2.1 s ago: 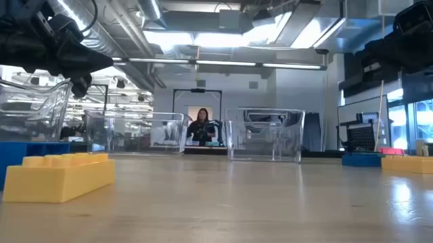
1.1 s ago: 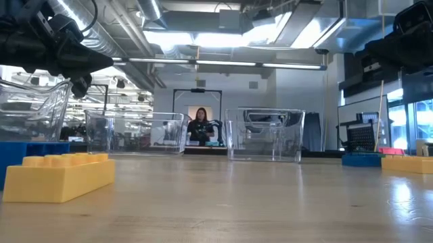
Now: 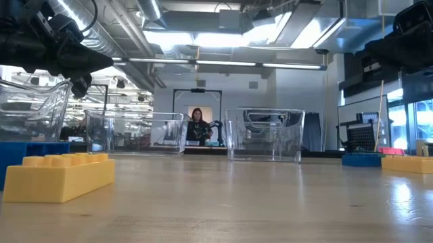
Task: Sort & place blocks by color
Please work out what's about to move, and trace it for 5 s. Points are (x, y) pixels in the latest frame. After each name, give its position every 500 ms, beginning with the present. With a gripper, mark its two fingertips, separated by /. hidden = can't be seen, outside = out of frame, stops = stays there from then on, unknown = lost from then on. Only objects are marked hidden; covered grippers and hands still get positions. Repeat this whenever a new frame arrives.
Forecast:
robot's right gripper: (361, 49)/(359, 50) (361, 49)/(359, 50) (361, 49)/(359, 50) (361, 49)/(359, 50) outside outside (317, 24)/(318, 28) (377, 91)/(393, 102) (396, 146)/(414, 146) (390, 153)/(409, 153) (389, 157)/(407, 157)

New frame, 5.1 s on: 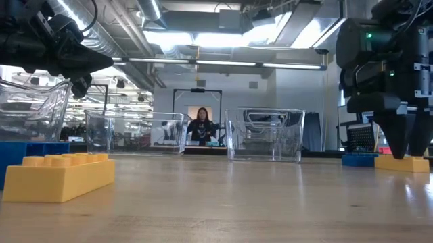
yellow block: (402, 163) (404, 163) (403, 158) (367, 110) (255, 3) (251, 2) (252, 2) (244, 21) (245, 69) (254, 128) (251, 153)
robot's left gripper: (113, 63)/(113, 63) (113, 63)/(113, 63) (113, 63)/(113, 63) (113, 63)/(113, 63) (115, 63)/(115, 63) (121, 36)/(120, 34) (163, 12)/outside (190, 7)/outside outside stops
robot's right gripper: (389, 157)/(407, 157) (390, 165)/(410, 166) (396, 172)/(415, 172) (343, 108)/(350, 119) outside/(242, 2) outside/(242, 6) outside/(241, 6) outside/(241, 2) (247, 78)/(254, 83) (256, 137)/(264, 139) (249, 137)/(269, 141)

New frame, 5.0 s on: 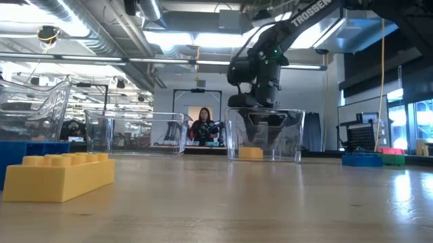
blue block: (363, 160) (363, 160) (363, 160) (363, 160) (363, 160) (364, 153) (329, 97) (273, 29) hidden hidden hidden
robot's left gripper: outside outside outside outside outside outside outside outside outside (241, 12)/outside outside
robot's right gripper: (249, 137)/(269, 141) (265, 79)/(277, 90) (358, 101)/(360, 108) (374, 145)/(357, 145) (364, 158)/(347, 153) (363, 169)/(350, 165) (326, 99)/(329, 103) (259, 6)/(261, 18) outside/(260, 11) outside outside

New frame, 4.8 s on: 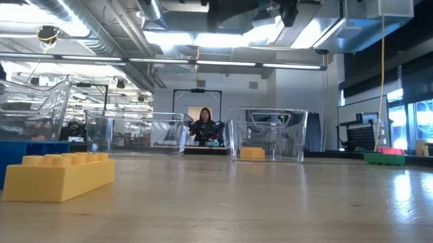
blue block: hidden hidden (234, 1) hidden hidden (163, 25) (140, 85) (129, 123) (134, 132) (134, 149) (134, 149)
robot's left gripper: (260, 2)/outside outside (242, 5)/outside outside outside (168, 35)/(172, 26) (133, 116)/(142, 115) (127, 138)/(136, 137) (127, 136)/(142, 135) (154, 95)/(167, 90) outside
robot's right gripper: outside outside outside outside outside outside outside/(261, 3) stops

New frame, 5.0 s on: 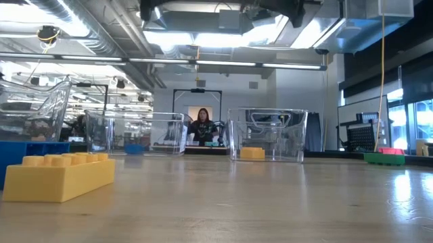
robot's right gripper: outside/(260, 4) outside/(260, 2) outside/(260, 2) outside/(260, 1) outside outside outside outside outside outside (317, 64)/(317, 80)

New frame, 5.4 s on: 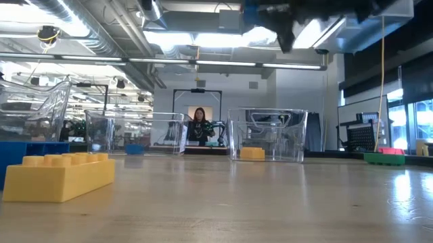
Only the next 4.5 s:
blue block: (250, 10) (242, 5) (218, 7) (213, 8) (209, 8) (174, 16) (155, 20) (155, 37) (155, 81) (154, 124)
robot's left gripper: outside outside (212, 1)/outside (217, 2)/outside (216, 1)/outside (171, 8)/outside (162, 14)/(162, 4) (165, 19)/(166, 9) (154, 95)/(159, 92) (164, 130)/(169, 128)
robot's right gripper: (243, 2)/(243, 17) (233, 0)/(233, 13) (213, 1)/(213, 13) outside/(206, 12) outside/(206, 14) (261, 22)/(263, 53) outside/(276, 11) outside/(277, 3) outside/(277, 7) outside/(277, 7)

